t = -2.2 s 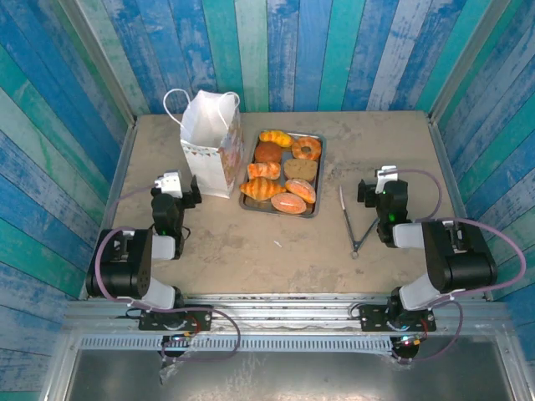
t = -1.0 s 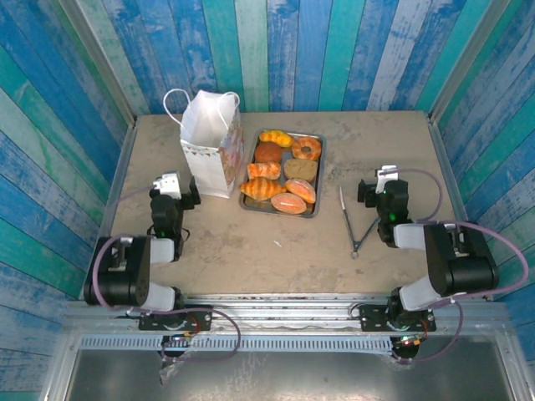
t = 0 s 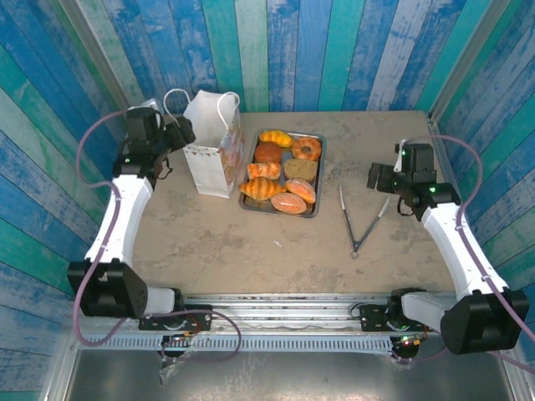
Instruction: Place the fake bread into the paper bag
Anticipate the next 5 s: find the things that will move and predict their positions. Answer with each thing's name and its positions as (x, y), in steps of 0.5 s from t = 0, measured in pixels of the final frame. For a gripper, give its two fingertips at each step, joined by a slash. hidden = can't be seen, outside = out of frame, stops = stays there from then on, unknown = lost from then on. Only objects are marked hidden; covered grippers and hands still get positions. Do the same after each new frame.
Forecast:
white paper bag: (212, 144) (212, 144) (213, 144) (214, 144) (215, 143) (214, 147) (212, 153) (211, 159) (213, 165) stops
metal tongs: (359, 223) (359, 223) (359, 223) (359, 223) (359, 222) (359, 206) (360, 188) (360, 169) (335, 188) stops
robot's left gripper: (162, 134)/(189, 123) (174, 126)/(191, 120) (184, 122)/(188, 121) (187, 121)/(187, 121) (187, 122)/(187, 121) (181, 126)/(181, 126) (176, 130)/(176, 130) (184, 141)/(184, 141) (184, 149)/(184, 149) stops
robot's right gripper: (371, 172)/(403, 177) (364, 208)/(394, 215) (354, 224)/(384, 231) (345, 226)/(374, 232) (346, 221)/(370, 226) (361, 209)/(378, 213) (367, 180)/(384, 184) (352, 173)/(368, 171) (332, 199)/(346, 189) (331, 207)/(343, 197) (329, 207)/(338, 199)

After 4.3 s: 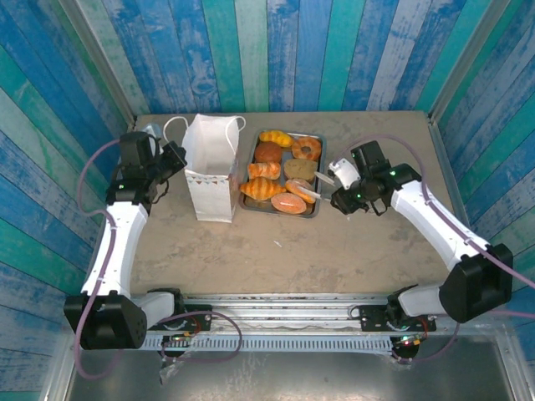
metal tongs: (335, 193) (335, 192) (334, 191) (332, 181) (316, 142) (249, 148) (249, 151) (250, 153) (250, 156) (281, 141) (314, 181)
oval orange bread roll: (300, 190) (301, 186) (303, 183) (300, 165) (274, 109) (199, 119) hidden hidden hidden hidden (213, 168)
robot's left gripper: (184, 150)/(184, 150) (183, 148)/(183, 148) (183, 148)/(183, 148) (186, 147)/(186, 147) (186, 148)/(186, 148) (187, 148)/(187, 148) (187, 149)/(187, 148) (187, 148)/(188, 148) (187, 148)/(187, 148) (178, 149)/(178, 149) (173, 149)/(176, 147)
robot's right gripper: (332, 204)/(345, 193) (329, 207)/(339, 198) (330, 205)/(337, 199) (332, 189)/(339, 183) (318, 152)/(326, 144) (253, 154)/(260, 145) (251, 160)/(259, 153) (254, 165)/(262, 157) (248, 165)/(259, 153) (271, 148)/(284, 136) (315, 190)/(328, 181)

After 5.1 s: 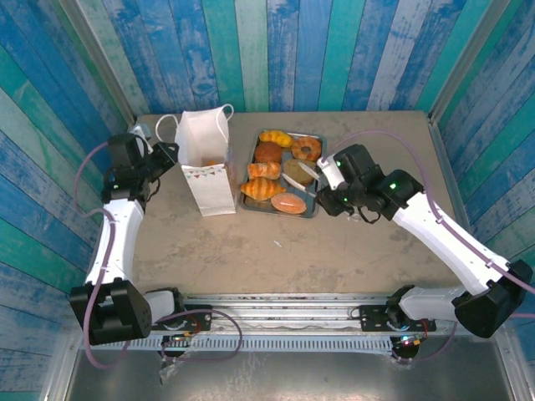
metal tongs: (321, 192) (317, 199) (313, 206) (310, 209) (314, 207) (313, 189) (295, 163) (265, 157) (234, 150) (230, 159) (237, 166)
oval sugared bread roll: (288, 203) (288, 203) (288, 203) (288, 203) (290, 198) (285, 171) (261, 137) (228, 129) (195, 122) (192, 135) (203, 145)
robot's left gripper: (173, 149)/(177, 146) (170, 150)/(183, 141) (155, 146)/(173, 137) (152, 148)/(171, 139) (150, 149)/(169, 140) (145, 149)/(164, 137) (167, 162)/(177, 147) (176, 157)/(181, 146) (179, 155)/(182, 150) stops
robot's right gripper: (317, 199)/(330, 190) (315, 217)/(330, 206) (310, 218)/(327, 206) (308, 220)/(323, 209) (312, 218)/(322, 211) (317, 202)/(327, 195) (286, 159)/(296, 151) (237, 156)/(246, 148) (223, 158)/(231, 150) (227, 165)/(235, 157) (240, 173)/(248, 166)

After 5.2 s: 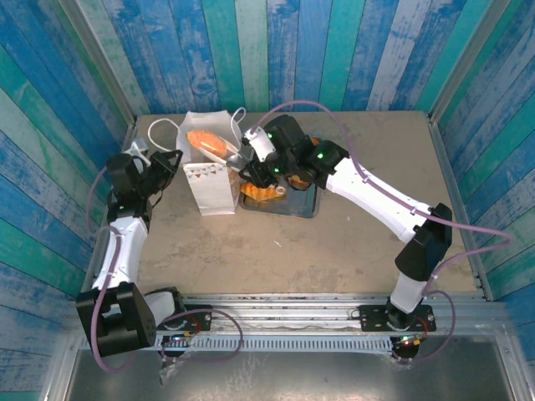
metal tongs: (239, 165) (241, 164) (246, 154) (279, 150) (306, 172) (303, 198) (291, 203) (282, 200) (279, 199) (285, 196) (303, 190)
large striped croissant: (262, 189) (262, 189) (262, 189) (262, 189) (262, 189) (262, 189) (262, 189) (262, 189) (262, 189) (264, 183) (273, 167)
robot's left gripper: (180, 153)/(181, 152) (180, 153)/(181, 152) (178, 152)/(182, 146) (159, 152)/(172, 139) (137, 161)/(159, 145) (132, 171)/(156, 154) stops
robot's right gripper: (241, 174)/(251, 165) (242, 174)/(254, 163) (243, 164)/(255, 153) (272, 156)/(284, 146) (309, 184)/(324, 173) (304, 206)/(315, 189) (294, 208)/(302, 191) (288, 208)/(295, 191) (288, 206)/(293, 191) (289, 202)/(294, 191) (307, 196)/(314, 185)

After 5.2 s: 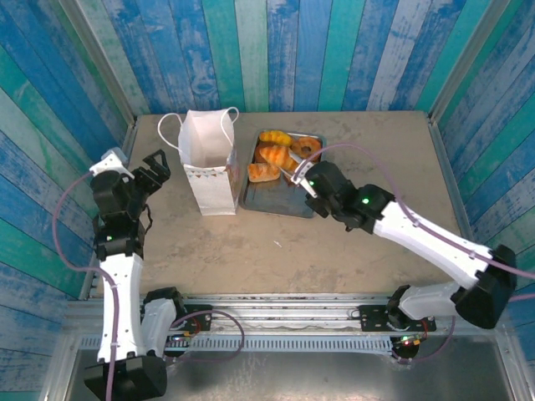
metal tongs: (314, 186) (307, 172) (254, 139) (232, 150) (233, 158) (235, 158) (235, 154) (234, 150) (256, 151) (293, 157) (309, 165)
large striped croissant: (280, 158) (262, 131) (217, 94) (208, 112) (218, 127) (223, 128) (220, 135) (212, 148) (209, 153) stops
robot's left gripper: (139, 169)/(162, 152) (158, 164)/(175, 148) (169, 155)/(181, 141) (175, 151)/(184, 138) (175, 149)/(184, 137) (176, 149)/(183, 139) (176, 149)/(183, 138) (176, 149)/(184, 138) (172, 149)/(181, 137) (143, 162)/(165, 150) (134, 178)/(158, 164)
robot's right gripper: (313, 190)/(322, 180) (300, 177)/(309, 169) (253, 147)/(261, 142) (226, 157)/(237, 156) (228, 165)/(239, 165) (232, 165)/(247, 166) (230, 161)/(248, 161) (228, 159)/(246, 158) (234, 154)/(251, 150) (289, 155)/(305, 151) (316, 180)/(331, 168)

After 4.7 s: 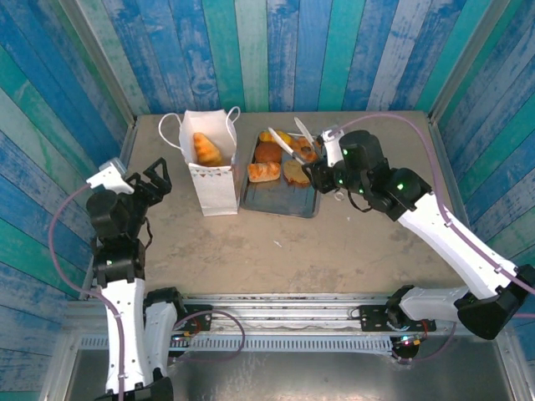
metal tongs: (308, 159) (309, 169) (309, 180) (307, 184) (305, 183) (301, 180) (288, 169) (274, 158) (261, 150) (252, 155) (244, 161)
brown bread slice: (299, 172) (299, 172) (299, 172) (299, 172) (299, 172) (293, 165) (264, 141) (236, 118) (213, 101) (211, 114) (210, 128)
robot's left gripper: (139, 173)/(162, 160) (133, 177)/(156, 163) (131, 174)/(155, 158) (130, 172)/(154, 156) (130, 172)/(154, 156) (130, 172)/(153, 155) (135, 170)/(160, 155) (159, 162)/(176, 151) (172, 154)/(180, 148) (176, 151)/(181, 146) (177, 149)/(181, 146)
robot's right gripper: (303, 167)/(320, 160) (321, 187)/(334, 174) (323, 196)/(330, 182) (320, 192)/(326, 180) (322, 191)/(325, 183) (320, 183)/(323, 177) (317, 172)/(321, 166) (305, 161)/(310, 156) (252, 158)/(257, 152) (233, 173)/(238, 168) (242, 172)/(247, 168)

